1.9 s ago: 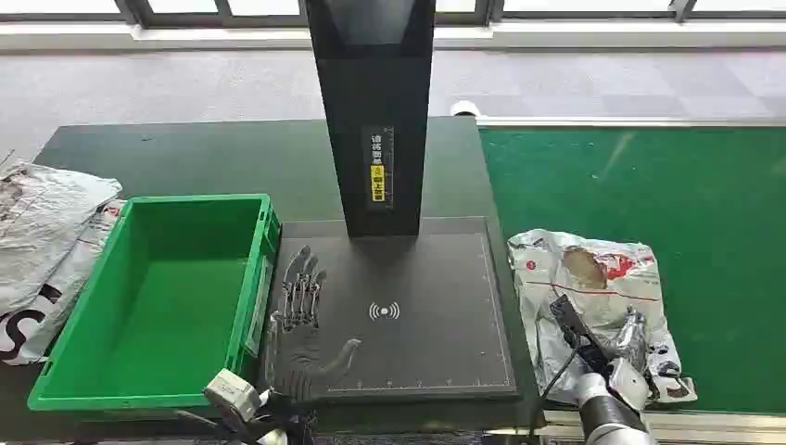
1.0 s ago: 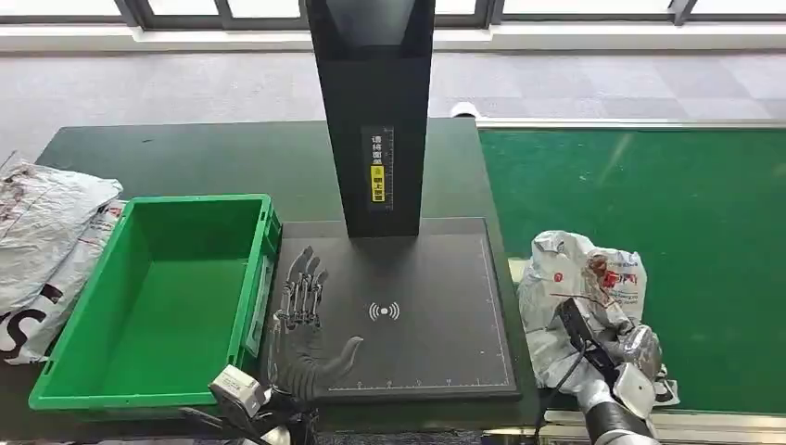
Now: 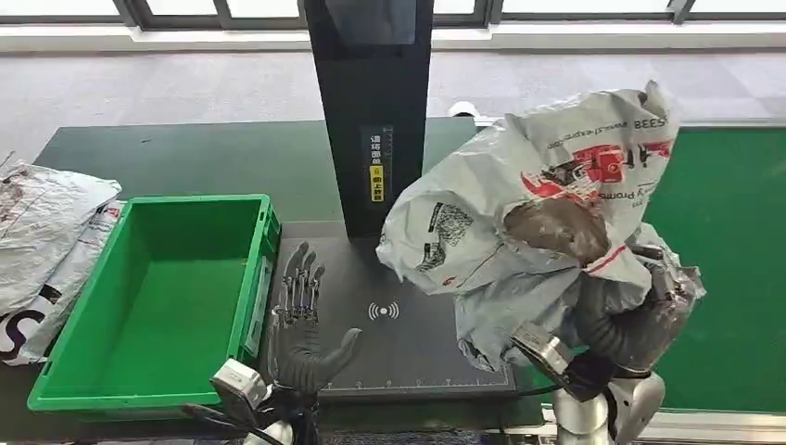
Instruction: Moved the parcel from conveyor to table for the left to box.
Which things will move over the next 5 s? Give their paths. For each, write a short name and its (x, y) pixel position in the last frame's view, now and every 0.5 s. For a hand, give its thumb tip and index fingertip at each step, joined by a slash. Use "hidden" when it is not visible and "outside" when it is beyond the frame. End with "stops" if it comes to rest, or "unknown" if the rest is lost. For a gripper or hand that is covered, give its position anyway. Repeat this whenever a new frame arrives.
white mailer with red and black print: (540, 227) (381, 293) (381, 317) (379, 316) (380, 313) (384, 310) (387, 312) (394, 318) (342, 295) (282, 227) (280, 227)
left robot hand: (356, 331)/(322, 267) (361, 338)/(324, 269) (361, 336)/(324, 267) (353, 325)/(292, 260) (372, 329)/(321, 264) (419, 349)/(421, 283) (421, 340)/(432, 291) (416, 330)/(423, 305) (362, 265)/(361, 250) (281, 192)/(268, 178) (271, 186)/(255, 173)
right robot hand: (592, 277)/(641, 250) (427, 299)/(440, 269) (413, 317)/(420, 291) (416, 317)/(445, 260) (463, 308)/(557, 244) (553, 290)/(753, 249) (554, 296)/(770, 248) (557, 293)/(780, 246) (554, 286)/(777, 238) stops

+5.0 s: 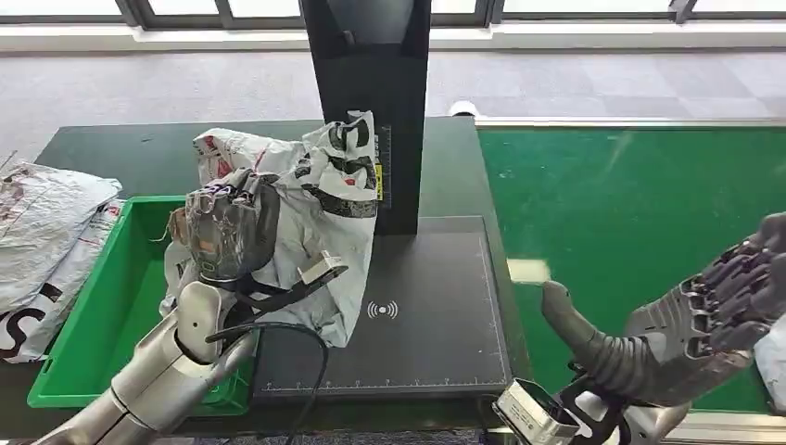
white mailer with red and black print: (280, 227) (278, 227) (225, 191) (138, 197) (91, 227) (103, 227) (124, 227) (132, 232) (159, 281) (166, 293) (166, 293)
crumpled white mailer with dark stain: (774, 356) (771, 355) (767, 353) (763, 350) (760, 347) (755, 345) (749, 342) (744, 341) (738, 340) (731, 339) (723, 339)
left robot hand: (271, 186)/(255, 173) (271, 186)/(254, 173) (191, 154)/(166, 145) (75, 170)/(55, 165) (15, 207)/(2, 203) (30, 205)/(8, 201) (60, 193)/(34, 188) (82, 190)/(42, 190) (108, 198)/(12, 206) (85, 209)/(1, 260) (159, 249)/(97, 235)
right robot hand: (550, 284)/(775, 234) (550, 283)/(775, 232) (551, 282)/(774, 230) (551, 282)/(774, 229) (550, 283)/(774, 229) (546, 282)/(769, 239) (542, 281)/(761, 244) (541, 280)/(758, 243) (540, 280)/(758, 243) (547, 275)/(751, 239) (595, 270)/(709, 224)

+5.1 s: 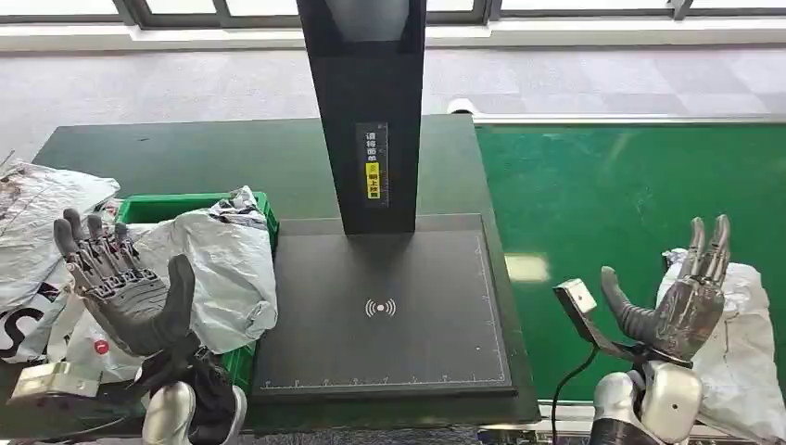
crumpled white mailer with dark stain: (721, 339) (711, 339) (702, 339) (693, 339) (686, 338) (677, 336) (671, 332) (533, 221) (473, 207) (400, 248) (395, 288)
left robot hand: (179, 258)/(122, 225) (196, 293)/(158, 220) (201, 294)/(164, 222) (204, 295)/(167, 222) (208, 295)/(169, 222) (224, 304)/(183, 229) (219, 304)/(176, 232) (219, 301)/(172, 230) (221, 291)/(174, 225) (229, 282)/(184, 212) (236, 282)/(193, 211)
right robot hand: (607, 269)/(699, 220) (634, 313)/(734, 293) (637, 337)/(719, 325) (639, 350)/(709, 343) (639, 348)/(703, 348) (646, 352)/(688, 359) (646, 353)/(683, 354) (556, 293)/(582, 270) (516, 289)/(540, 257) (443, 311)/(456, 277) (424, 329)/(440, 283)

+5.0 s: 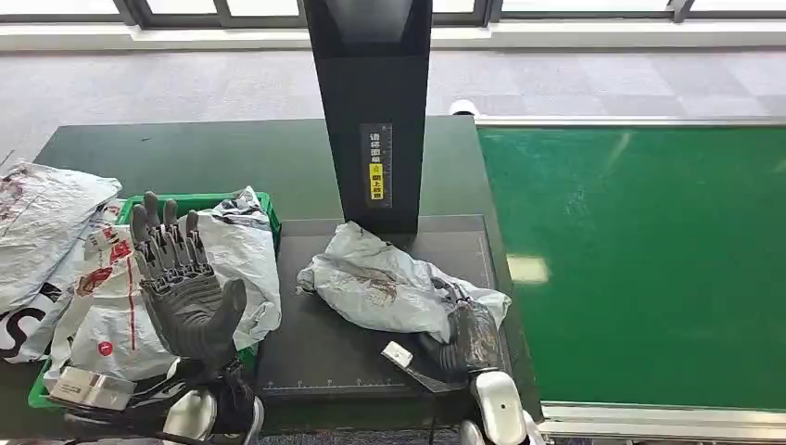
crumpled white mailer with dark stain: (395, 288) (383, 307) (384, 337) (392, 338) (392, 337) (386, 335) (380, 332) (371, 294) (362, 246) (357, 279) (228, 244)
left robot hand: (236, 282)/(193, 211) (238, 283)/(190, 218) (242, 283)/(195, 218) (338, 291)/(262, 199) (399, 356)/(424, 280) (403, 346)/(420, 293) (407, 336)/(416, 305) (380, 285)/(382, 262) (346, 224)/(340, 205) (350, 251)/(325, 239) (154, 233)/(109, 226)
right robot hand: (424, 329)/(440, 283) (427, 356)/(465, 252) (441, 355)/(489, 246) (550, 400)/(683, 261) (516, 327)/(700, 248) (515, 317)/(698, 247) (514, 308)/(696, 245) (510, 304)/(689, 243) (506, 302)/(682, 241) (511, 301)/(692, 240) (520, 301)/(711, 242)

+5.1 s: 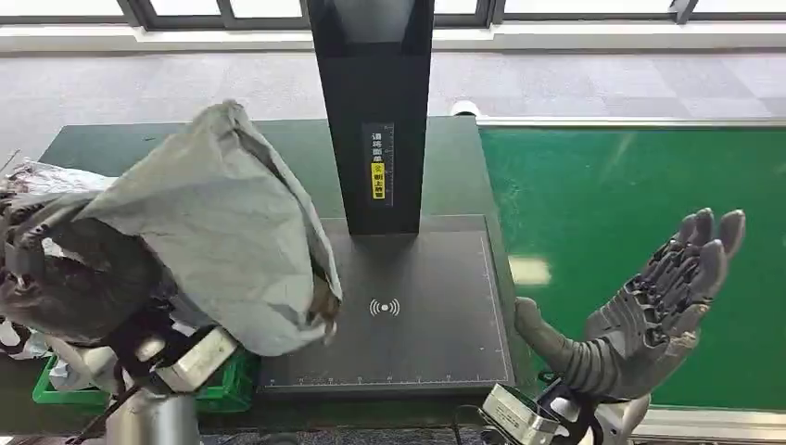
white mailer with red and black print: (166, 293) (166, 293) (169, 300) (174, 309) stops
crumpled white mailer with dark stain: (196, 234) (140, 207) (146, 242) (158, 270) (163, 282) stops
white mailer with red streaks: hidden (782, 236) (781, 240) (779, 248) (776, 256) (774, 269) (773, 282) (772, 291) (769, 297) (765, 301) (762, 304)
left robot hand: (104, 227)/(55, 221) (61, 179)/(31, 175) (114, 198)/(91, 189) (165, 225)/(142, 213) (178, 239)/(155, 222) (150, 239)/(91, 234) (105, 255)/(31, 251) (91, 304)/(92, 228) (169, 307)/(156, 224) (210, 304)/(186, 223) (236, 317)/(217, 230)
right robot hand: (522, 301)/(715, 242) (532, 302)/(731, 246) (533, 303)/(737, 249) (532, 302)/(734, 248) (523, 299)/(712, 241) (522, 288)/(673, 228) (560, 281)/(672, 229) (615, 296)/(716, 255) (656, 310)/(757, 283) (676, 319)/(779, 305) (713, 332)/(784, 332)

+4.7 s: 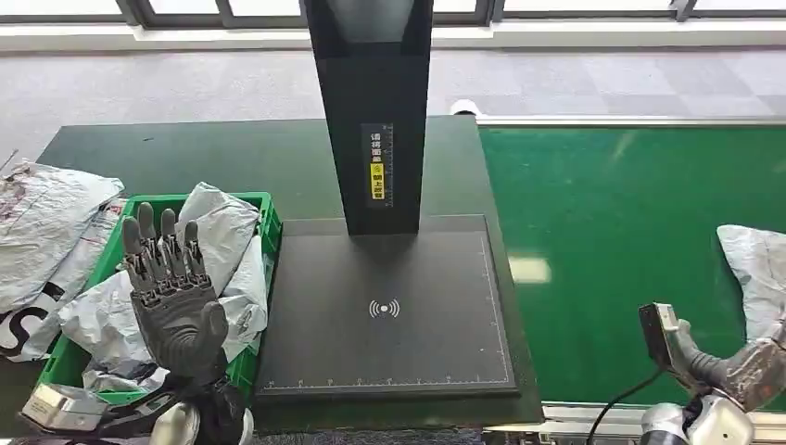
white mailer with red streaks: (764, 302) (760, 305) (757, 306) (751, 307) (746, 307) (741, 307) (735, 308) (729, 309) (722, 309) (715, 309) (707, 309)
left robot hand: (215, 305)/(192, 222) (250, 326)/(233, 235) (254, 329)/(237, 238) (263, 325)/(248, 236) (272, 321)/(258, 234) (279, 317)/(267, 233) (281, 318)/(267, 234) stops
right robot hand: (682, 322)/(784, 313) (733, 338)/(784, 344) (732, 342)/(784, 347) (722, 334)/(782, 327) (713, 326)/(780, 308) (705, 321)/(776, 296) (702, 330)/(770, 315) (700, 338)/(764, 334) (698, 338)/(764, 336) (696, 339)/(759, 335) (685, 343)/(737, 342)

